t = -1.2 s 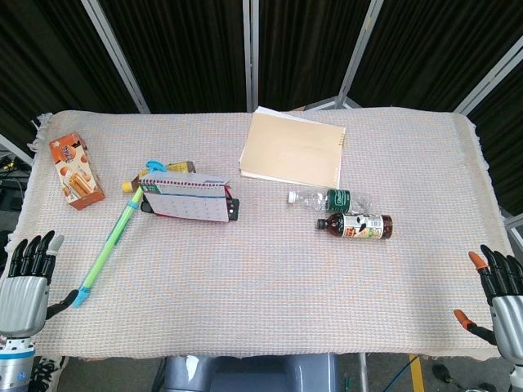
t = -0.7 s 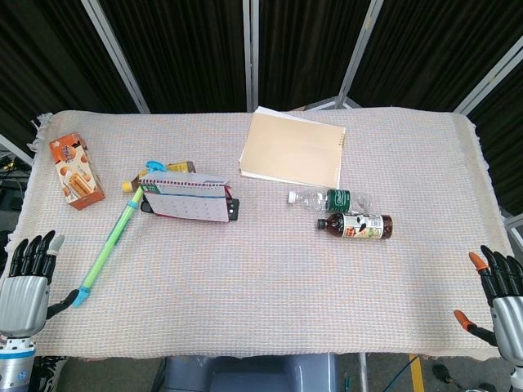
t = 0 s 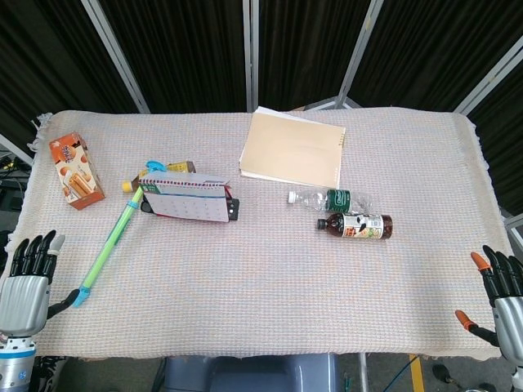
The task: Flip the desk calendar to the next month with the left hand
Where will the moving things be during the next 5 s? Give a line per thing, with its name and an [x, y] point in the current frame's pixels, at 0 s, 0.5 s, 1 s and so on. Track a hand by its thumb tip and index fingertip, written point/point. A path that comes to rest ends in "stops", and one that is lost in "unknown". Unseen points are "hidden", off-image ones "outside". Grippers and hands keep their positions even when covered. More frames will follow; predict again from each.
spiral-bound desk calendar: [188, 198] [188, 198] [188, 198] [188, 198] [189, 197] [193, 195] [201, 194] [199, 186] [194, 169] [196, 176] [199, 190]
left robot hand: [78, 291]/[63, 236] [89, 269]/[83, 228] [114, 252]/[114, 215] [137, 238]/[139, 207] [151, 235]/[153, 207] [161, 231]/[164, 204] [175, 228]/[181, 201] [180, 221]/[185, 189] [172, 212]/[174, 158] [173, 208]/[171, 154] [171, 213]/[169, 157]

